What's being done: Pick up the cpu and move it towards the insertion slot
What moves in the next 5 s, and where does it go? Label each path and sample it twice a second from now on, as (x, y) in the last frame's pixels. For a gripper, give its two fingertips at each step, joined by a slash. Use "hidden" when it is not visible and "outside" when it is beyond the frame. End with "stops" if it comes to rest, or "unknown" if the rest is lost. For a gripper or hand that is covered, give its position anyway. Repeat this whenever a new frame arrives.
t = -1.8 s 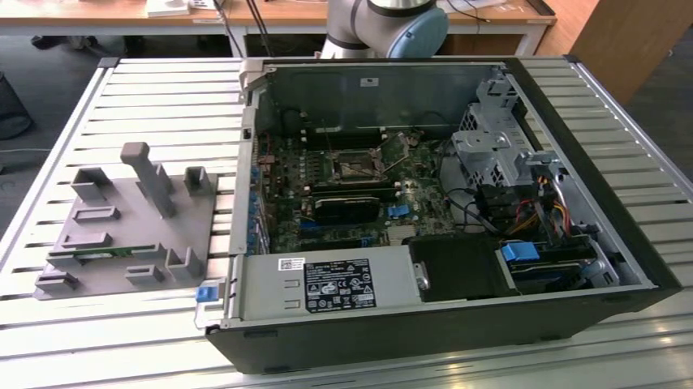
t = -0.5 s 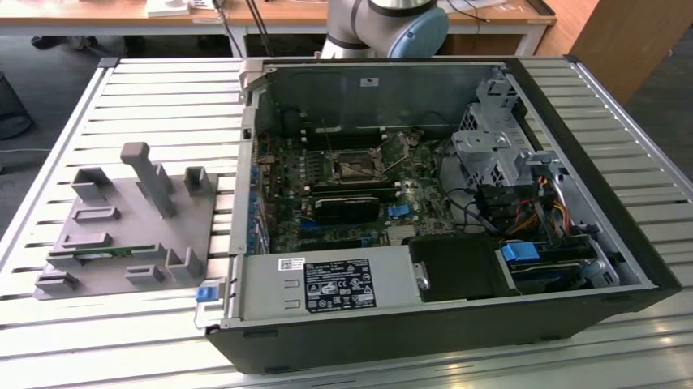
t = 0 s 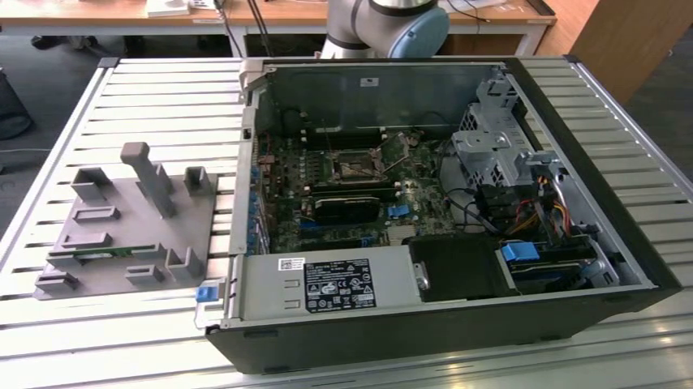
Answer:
square silver CPU: hidden hidden hidden (0, 82) (2, 82) (8, 82) (13, 82) (19, 82) (25, 82) (30, 82) (37, 81)
gripper: outside outside (7, 82)/outside (17, 82)/outside (25, 82)/outside (32, 81)/outside (38, 81)/outside (45, 81)/outside (51, 81)/outside (57, 81)/(5, 82) (63, 80)/(11, 82)

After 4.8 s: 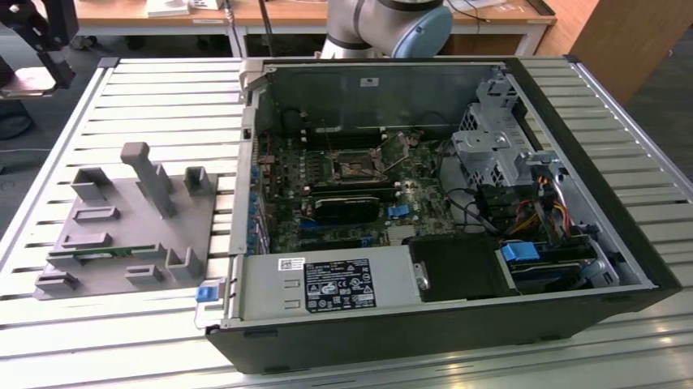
square silver CPU: (35, 81) (41, 81) (47, 81) (53, 81) (60, 80) (66, 80) (73, 80) (80, 79) (87, 79) (94, 79) (101, 79)
gripper: (60, 81)/(9, 82) (66, 80)/(15, 82) (73, 80)/(22, 81) (80, 80)/(29, 81) (86, 79)/(35, 81) (92, 79)/(42, 80) (98, 79)/(48, 80) (105, 78)/(55, 80) (112, 78)/(62, 79) (119, 78)/(70, 79) (127, 78)/(78, 79)

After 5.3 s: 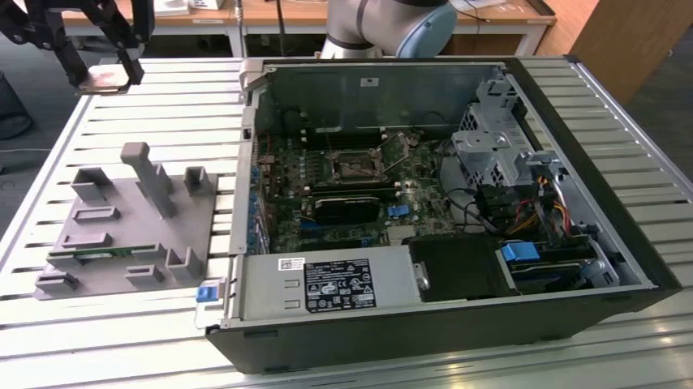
square silver CPU: (106, 78) (113, 78) (121, 78) (128, 78) (135, 77) (142, 77) (150, 76) (157, 76) (164, 76) (171, 76) (178, 75)
gripper: (132, 77)/(83, 79) (140, 77)/(91, 78) (147, 77)/(98, 78) (154, 77)/(105, 78) (161, 76)/(113, 77) (168, 76)/(120, 77) (175, 76)/(127, 77) (182, 75)/(135, 76) (189, 75)/(142, 76) (196, 75)/(149, 76) (203, 75)/(156, 76)

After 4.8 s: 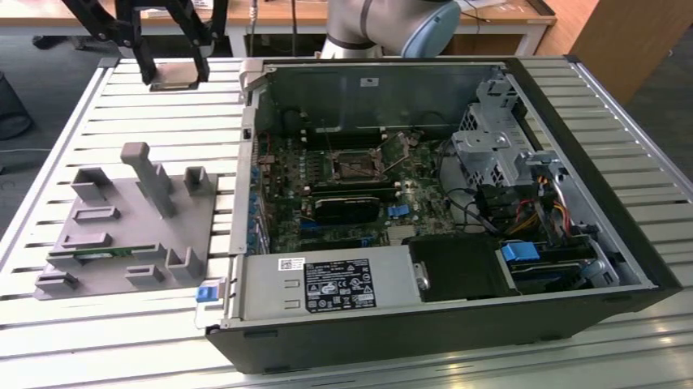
square silver CPU: (175, 76) (182, 75) (189, 75) (197, 75) (205, 74) (213, 73) (222, 72) (231, 72) (240, 72) (249, 71) (258, 70)
gripper: (200, 75)/(153, 76) (207, 74)/(161, 75) (214, 74)/(168, 75) (221, 74)/(175, 75) (228, 74)/(183, 74) (237, 73)/(191, 74) (246, 73)/(200, 74) (254, 72)/(210, 73) (264, 72)/(219, 73) (272, 71)/(228, 72) (280, 70)/(237, 71)

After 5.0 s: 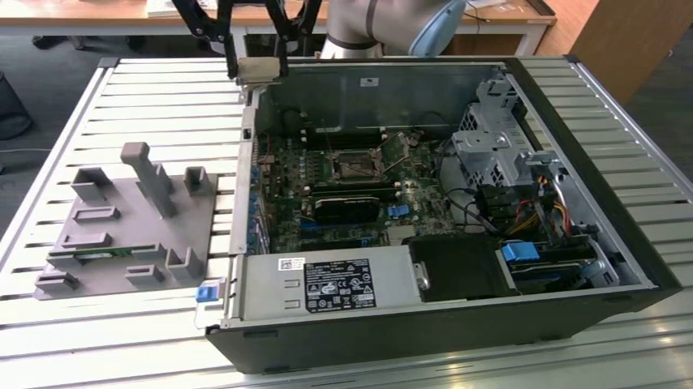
square silver CPU: (258, 70) (267, 69) (275, 69) (284, 67) (292, 64) (300, 62) (308, 59) (313, 54) (319, 49) (323, 45) (328, 41)
gripper: (280, 70)/(237, 71) (288, 69)/(245, 70) (297, 68)/(254, 68) (305, 67)/(263, 67) (312, 65)/(270, 65) (320, 62)/(279, 63) (329, 59)/(288, 59) (336, 55)/(296, 55) (340, 50)/(301, 51) (342, 44)/(304, 44) (346, 40)/(309, 40)

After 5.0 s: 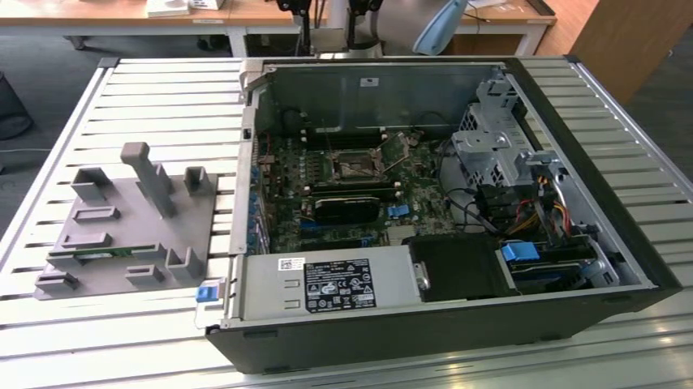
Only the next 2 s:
square silver CPU: (328, 41) (335, 41) (343, 41) (352, 40) (361, 40)
gripper: (346, 40)/(309, 40) (350, 40)/(314, 40) (360, 40)/(323, 40) (368, 40)/(332, 40) (376, 40)/(341, 40)

